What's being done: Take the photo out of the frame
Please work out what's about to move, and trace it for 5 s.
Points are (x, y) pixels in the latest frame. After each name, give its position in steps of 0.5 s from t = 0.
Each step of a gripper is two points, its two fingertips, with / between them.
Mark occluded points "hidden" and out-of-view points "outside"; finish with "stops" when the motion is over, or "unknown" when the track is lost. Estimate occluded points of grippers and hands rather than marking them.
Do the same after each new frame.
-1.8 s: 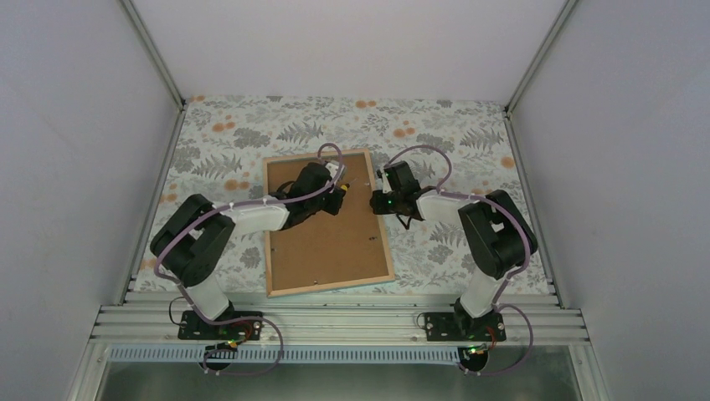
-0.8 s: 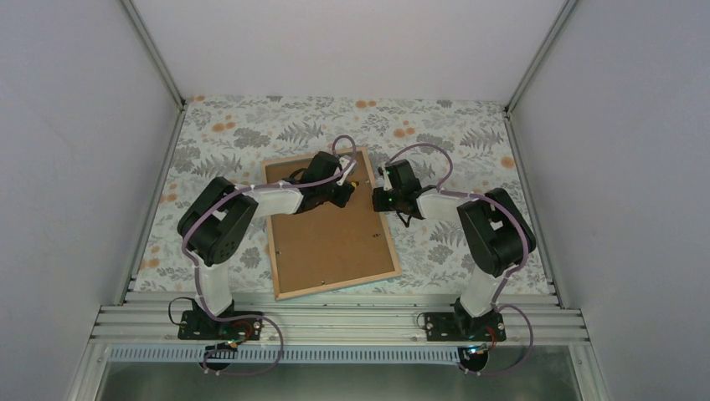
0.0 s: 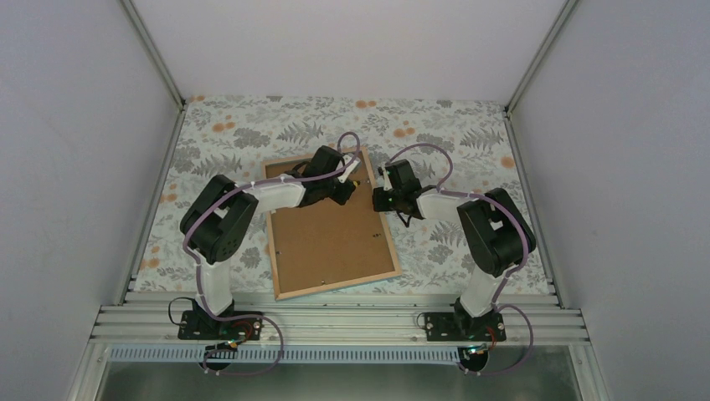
wooden picture frame: (326, 219) (326, 219) (326, 219) (329, 218) (341, 215) (355, 210) (363, 206) (363, 206) (357, 205) (337, 200) (326, 196)
yellow and black screwdriver: (356, 184) (357, 186) (355, 187) (345, 189) (329, 191) (317, 191) (312, 193) (310, 197) (311, 201) (309, 203) (303, 200)
robot's left gripper: (351, 187)/(354, 189) (351, 189)/(355, 191) (348, 189)/(351, 192) (340, 193)/(343, 196) (324, 196)/(328, 197) (313, 196)/(317, 197) (304, 200)/(308, 201) (303, 201)/(307, 202) (306, 207)/(310, 208) (305, 209)/(309, 210) (296, 204)/(300, 205)
robot's right gripper: (374, 199)/(375, 199) (374, 199)/(375, 199) (374, 199)/(376, 199) (375, 198)/(377, 198) (386, 199)/(387, 199) (408, 206)/(410, 207) (415, 213)/(418, 215) (406, 219)/(420, 225) (391, 245)/(404, 249) (354, 255)/(367, 255) (327, 247)/(341, 245)

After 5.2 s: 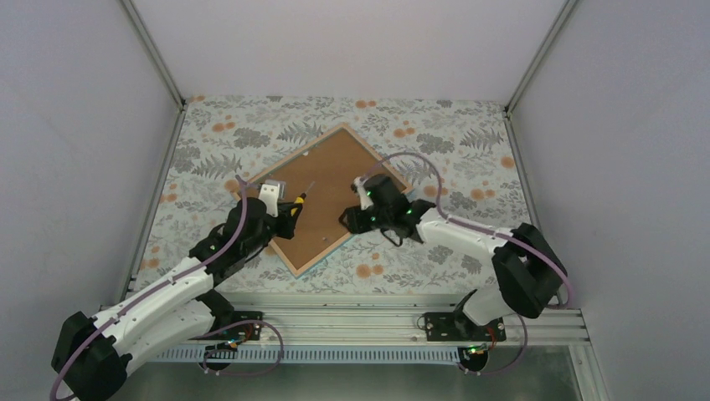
wooden picture frame: (322, 194) (322, 194) (320, 196) (317, 200) (307, 213) (311, 205) (315, 199) (312, 201) (308, 203) stops
yellow and black screwdriver: (301, 199) (304, 199) (310, 202) (316, 205) (330, 216) (344, 216) (354, 214) (360, 209) (360, 202) stops
robot's left gripper: (296, 204)/(300, 205) (299, 205)/(303, 206) (305, 207)/(309, 208) (311, 209)/(315, 210) (324, 219)/(328, 221) (337, 218)/(341, 219) (351, 218)/(354, 220) (357, 207)/(360, 209) stops
robot's right gripper: (340, 220)/(354, 216) (381, 167)/(394, 165) (382, 169)/(395, 167) (383, 185)/(391, 184) (380, 208)/(385, 208) (392, 211)/(394, 211) (387, 212)/(388, 212) (386, 211)/(387, 211) stops

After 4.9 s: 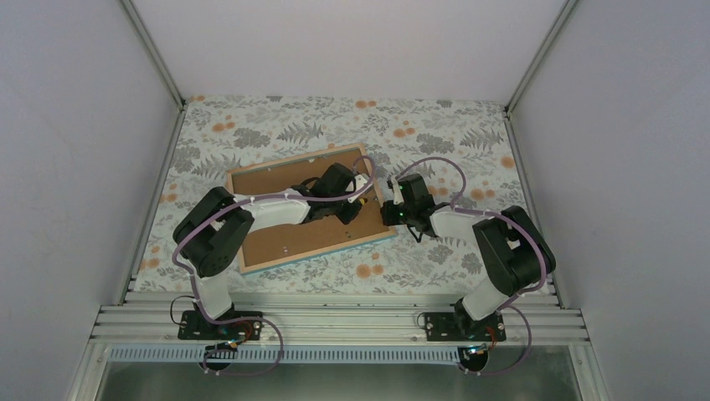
wooden picture frame: (306, 204) (306, 204) (306, 204) (307, 204) (311, 203) (335, 196) (356, 191) (352, 191) (335, 190) (314, 188) (314, 188)
yellow and black screwdriver: (363, 200) (363, 202) (361, 203) (352, 203) (334, 200) (318, 196) (309, 194) (306, 196) (303, 196) (299, 195) (296, 198)
robot's left gripper: (357, 203)/(361, 206) (357, 204)/(360, 208) (354, 206)/(357, 209) (348, 207)/(351, 210) (327, 201)/(331, 204) (310, 199)/(315, 201) (305, 198)/(310, 199) (301, 200)/(306, 201) (299, 198)/(304, 199) (294, 200)/(299, 201) (291, 203)/(296, 204)
robot's right gripper: (381, 211)/(383, 211) (381, 211)/(383, 211) (381, 211)/(383, 211) (381, 211)/(382, 211) (387, 211)/(388, 211) (408, 216)/(409, 216) (416, 226)/(420, 228) (403, 231)/(415, 235) (371, 248)/(385, 250) (331, 249)/(347, 247) (357, 198)/(374, 195)

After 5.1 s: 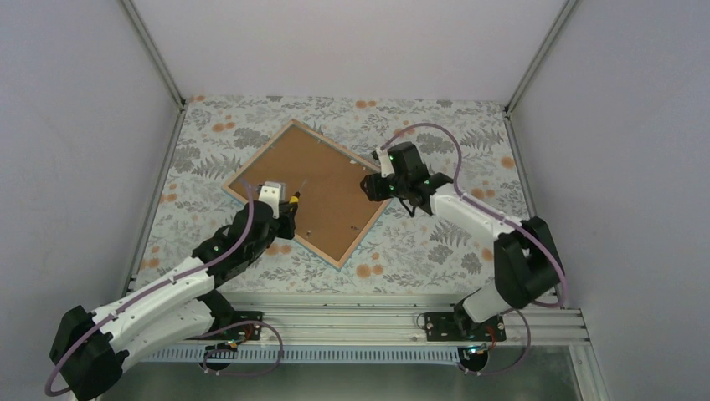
yellow and black screwdriver: (295, 198) (298, 200) (301, 200) (307, 203) (315, 207) (325, 210) (339, 211) (349, 212) (357, 213) (363, 212) (364, 212)
robot's left gripper: (290, 203)/(295, 204) (293, 204)/(298, 205) (296, 204)/(301, 205) (303, 208)/(307, 209) (310, 212)/(314, 213) (325, 217)/(329, 218) (335, 217)/(339, 219) (346, 216)/(350, 217) (356, 216)/(359, 218) stops
robot's right gripper: (362, 185)/(378, 181) (372, 171)/(385, 168) (370, 173)/(379, 170) (377, 182)/(382, 181) (386, 200)/(390, 199) (388, 213)/(393, 214) (384, 214)/(392, 213) (385, 213)/(389, 212) stops

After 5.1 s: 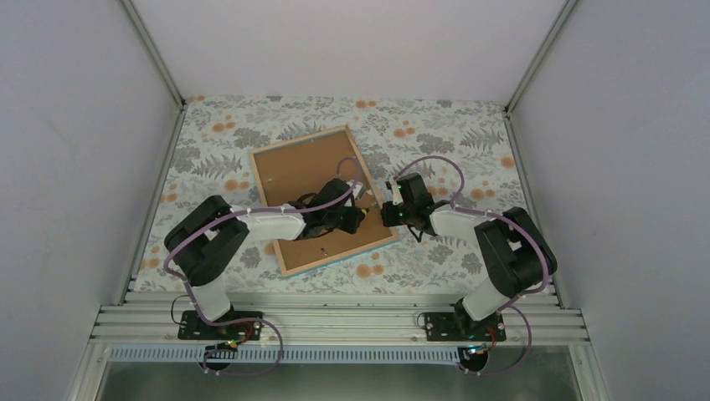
yellow and black screwdriver: (364, 212) (354, 206) (348, 204) (356, 206) (361, 209) (361, 212) (362, 212) (363, 211) (360, 212) (352, 210) (338, 206)
robot's left gripper: (359, 214)/(363, 216) (349, 212)/(353, 213) (343, 209)/(347, 209) (356, 210)/(360, 211) (359, 212)/(363, 214) (356, 217)/(361, 218) (357, 216)/(362, 218) (358, 216)/(363, 217) (355, 217)/(359, 219) (346, 214)/(351, 216) (331, 208)/(335, 210)

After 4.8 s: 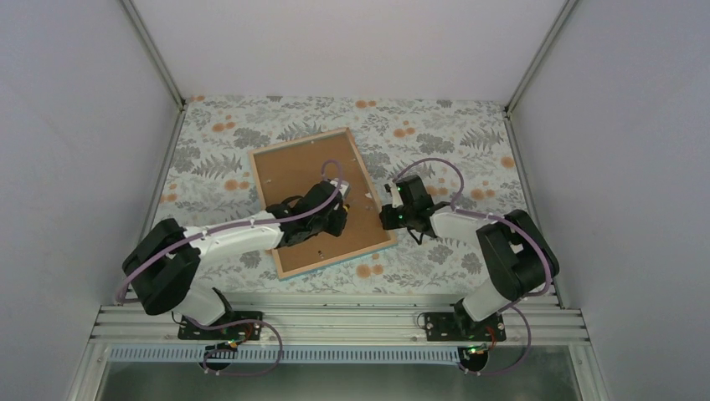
wooden picture frame: (318, 199) (322, 204) (323, 206) (323, 206) (323, 207) (323, 213) (324, 220) stops
yellow and black screwdriver: (345, 207) (330, 205) (322, 203) (322, 203) (329, 201) (339, 195) (349, 190) (352, 189) (351, 187) (345, 185) (338, 185)
robot's left gripper: (340, 211)/(344, 213) (323, 208)/(327, 209) (316, 208)/(320, 209) (317, 206)/(321, 207) (324, 204)/(328, 206) (337, 195)/(342, 197) (345, 193)/(349, 195) (347, 193)/(351, 194) (345, 190)/(349, 191) (343, 187)/(347, 188) (328, 184)/(332, 185)
robot's right gripper: (381, 216)/(382, 216) (383, 226)/(393, 226) (364, 184)/(374, 184) (364, 179)/(372, 178) (367, 181)/(369, 180) (371, 190)/(372, 190) stops

